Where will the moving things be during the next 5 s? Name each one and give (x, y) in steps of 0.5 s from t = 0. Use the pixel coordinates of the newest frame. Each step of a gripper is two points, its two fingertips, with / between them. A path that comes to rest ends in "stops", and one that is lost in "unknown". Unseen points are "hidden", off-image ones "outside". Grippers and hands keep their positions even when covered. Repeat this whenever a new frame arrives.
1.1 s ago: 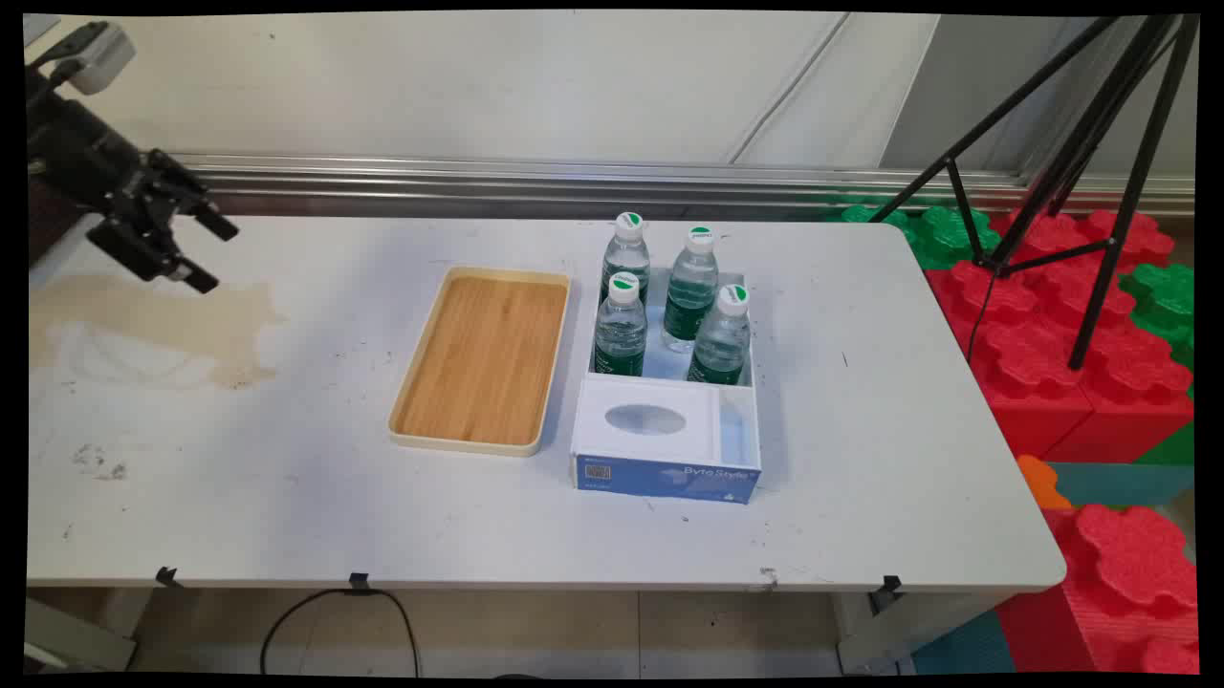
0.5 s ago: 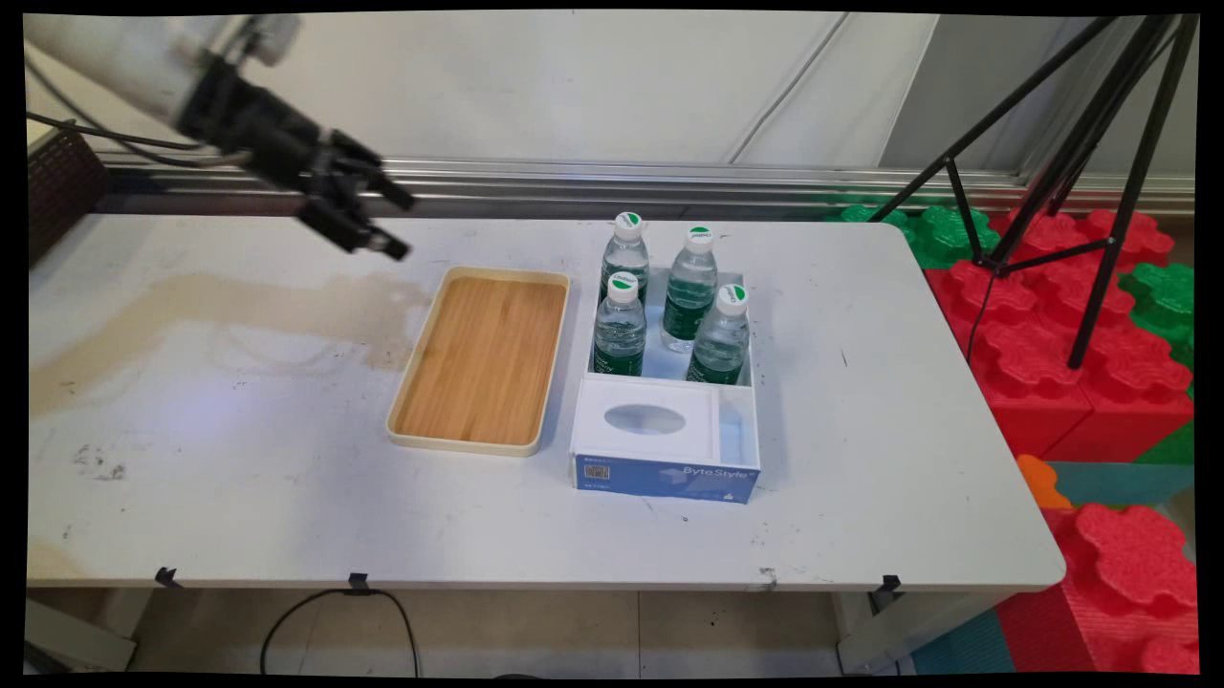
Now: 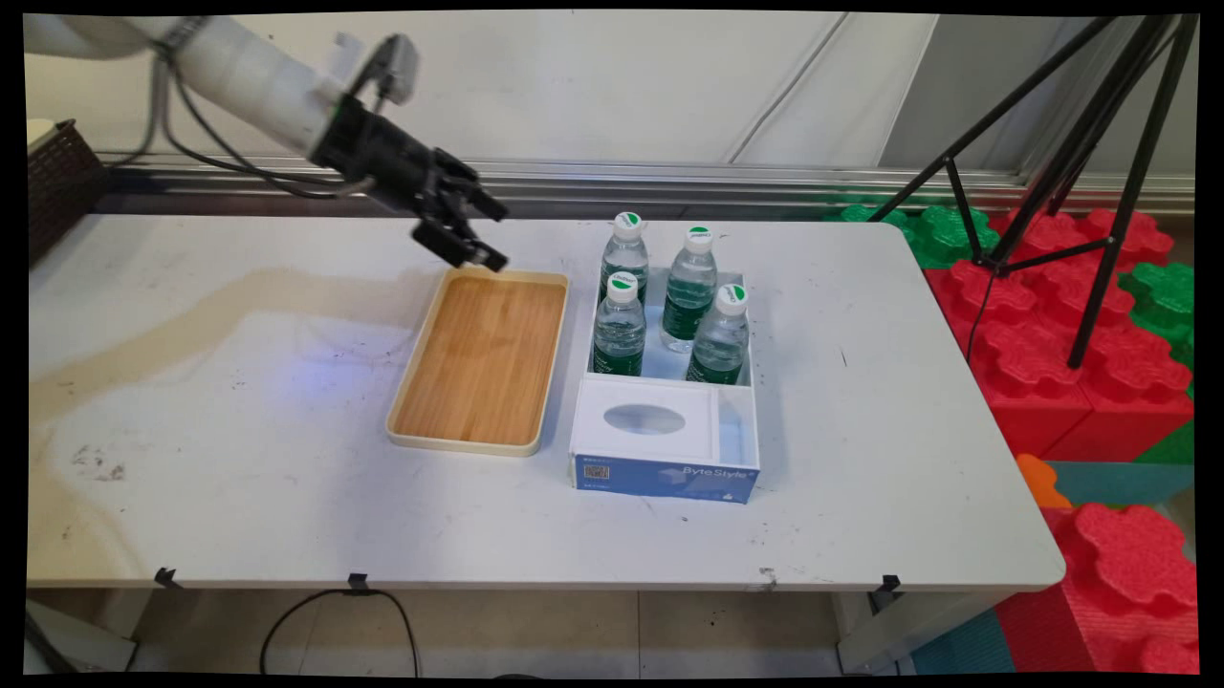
water bottle with green label: (625, 277) (625, 277) (625, 277) (628, 274) (625, 254) (608, 216) (572, 181) (514, 174) (492, 198) (507, 224) (522, 251)
robot gripper: (501, 266)/(503, 214) (570, 291)/(569, 241) (610, 296)/(609, 247) (631, 290)/(630, 250) (635, 268)/(634, 237) (622, 232)/(623, 199) (584, 198)/(587, 163) (522, 191)/(526, 155) (499, 213)/(503, 179) (512, 238)/(516, 205) (526, 263)/(530, 232)

